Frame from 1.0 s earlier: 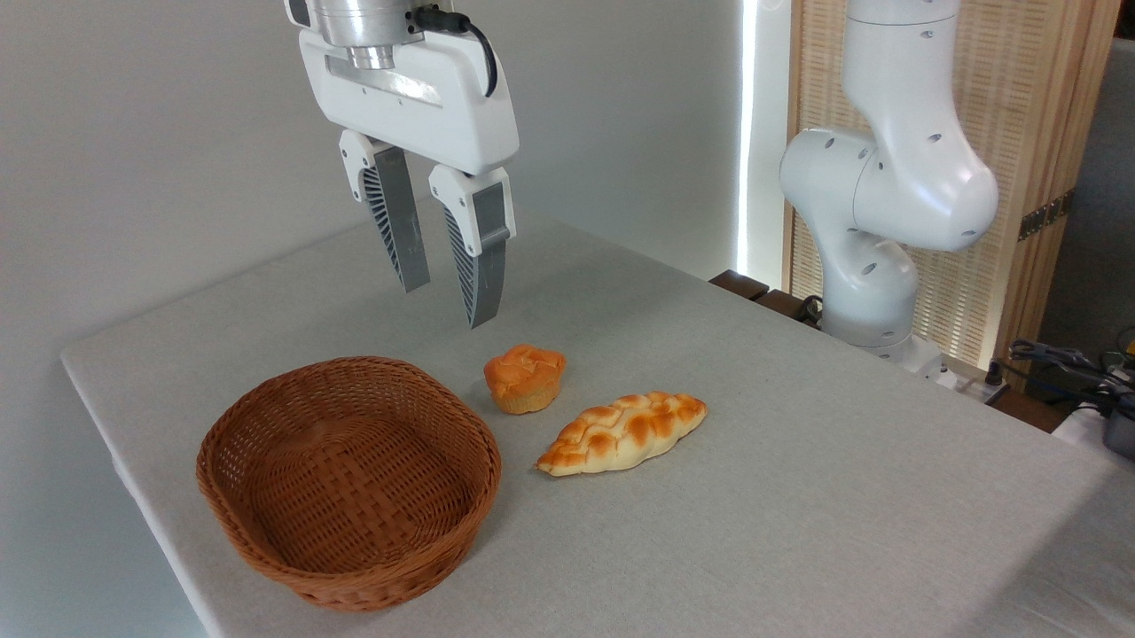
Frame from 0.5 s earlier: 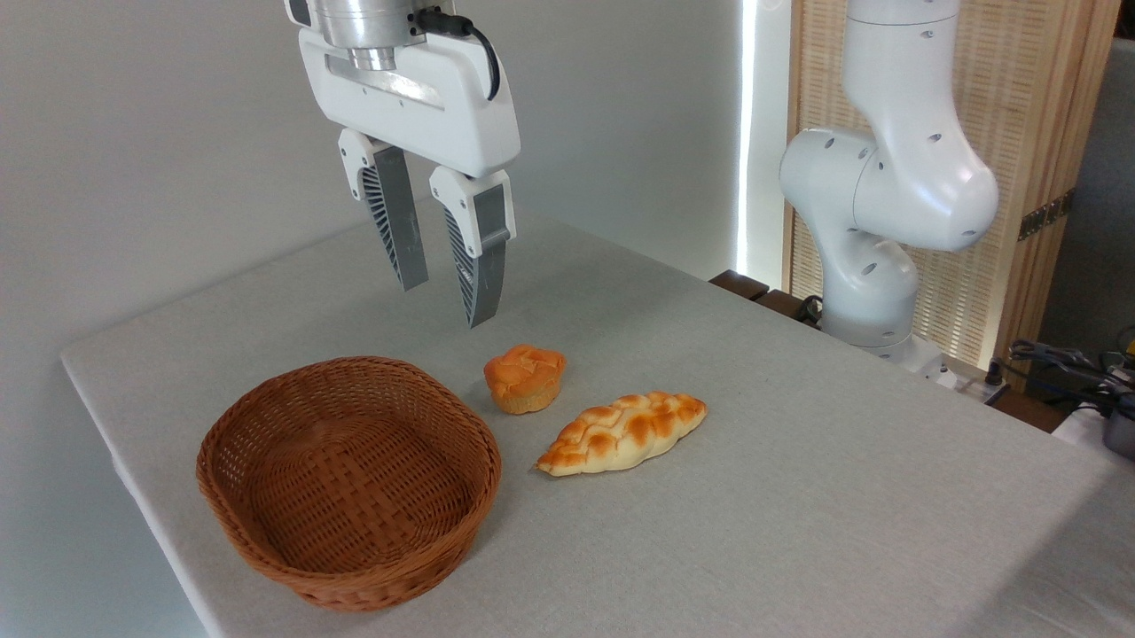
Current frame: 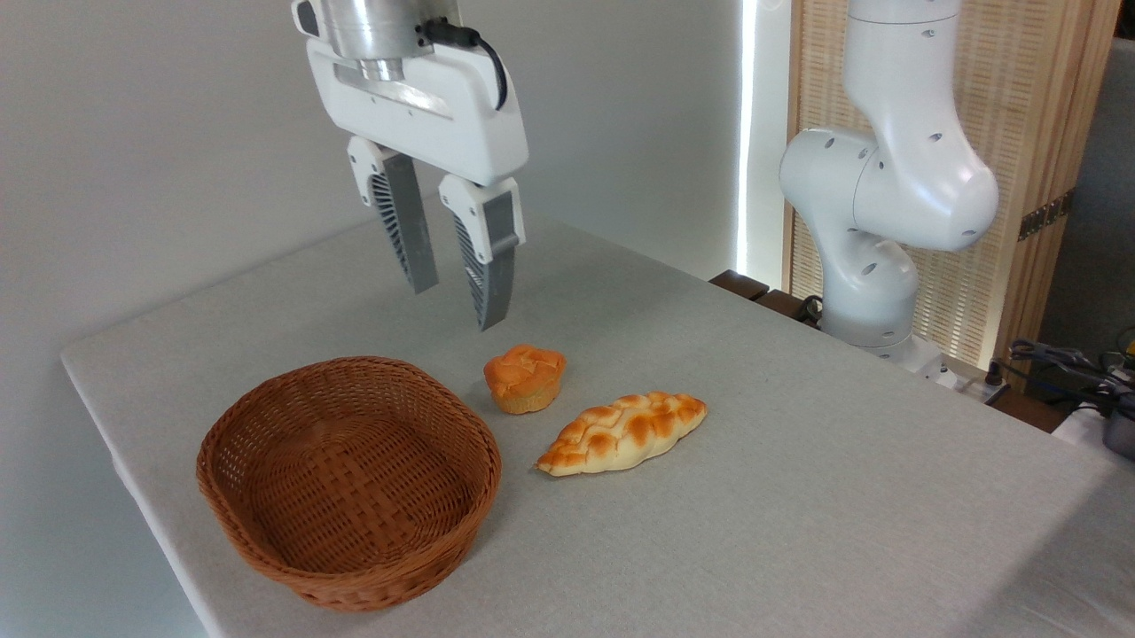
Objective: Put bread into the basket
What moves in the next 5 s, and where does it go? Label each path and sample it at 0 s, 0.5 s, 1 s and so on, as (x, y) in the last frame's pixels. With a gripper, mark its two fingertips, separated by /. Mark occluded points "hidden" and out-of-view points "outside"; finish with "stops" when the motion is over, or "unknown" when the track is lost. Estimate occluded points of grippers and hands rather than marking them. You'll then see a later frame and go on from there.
small round orange bread bun: (525, 378) (525, 378) (525, 378) (525, 378) (525, 378) (525, 378) (526, 380) (527, 382) (528, 382) (522, 370) (482, 327)
white gripper with gray fingers: (426, 287)/(493, 324) (473, 284)/(530, 323) (502, 304)/(548, 343) (501, 324)/(544, 364) (500, 344)/(539, 385) (503, 356)/(542, 392) (507, 359)/(540, 392) (509, 362)/(537, 390) (511, 366)/(535, 388) (506, 356)/(527, 373) (466, 311)/(484, 327)

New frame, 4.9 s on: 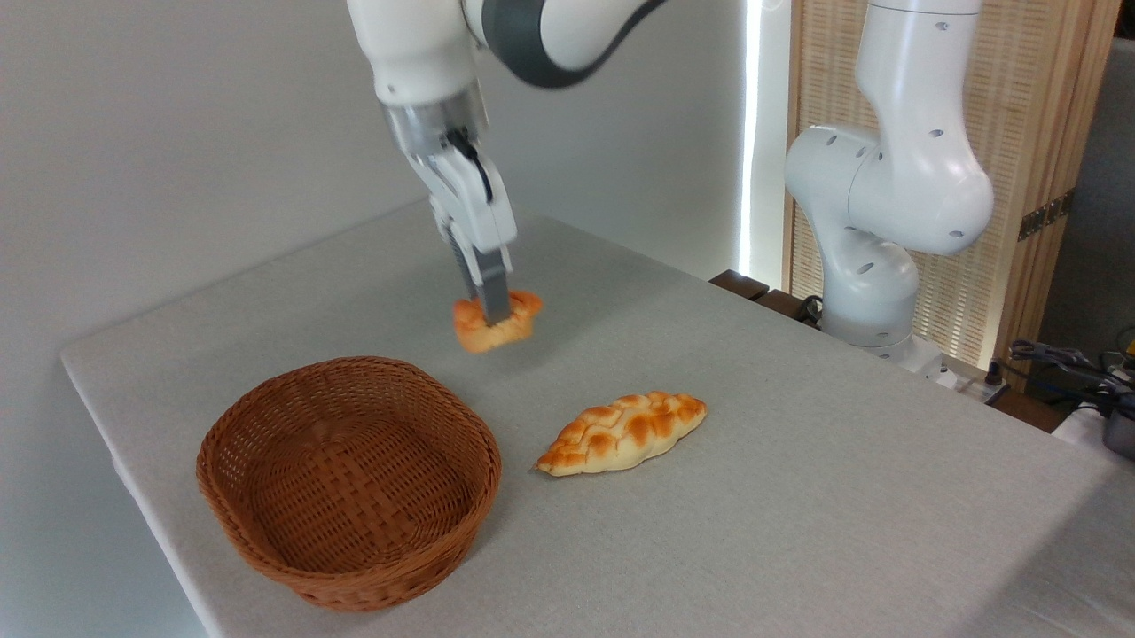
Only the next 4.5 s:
small round orange bread bun: (497, 321) (422, 351) (408, 427) (403, 478) (397, 509) stops
white gripper with gray fingers: (481, 305)/(498, 321) (408, 335)/(427, 353) (396, 406)/(416, 428) (390, 455)/(413, 478) (383, 440)/(426, 496) (372, 402)/(419, 461) (406, 262)/(466, 315) (420, 285)/(479, 329) stops

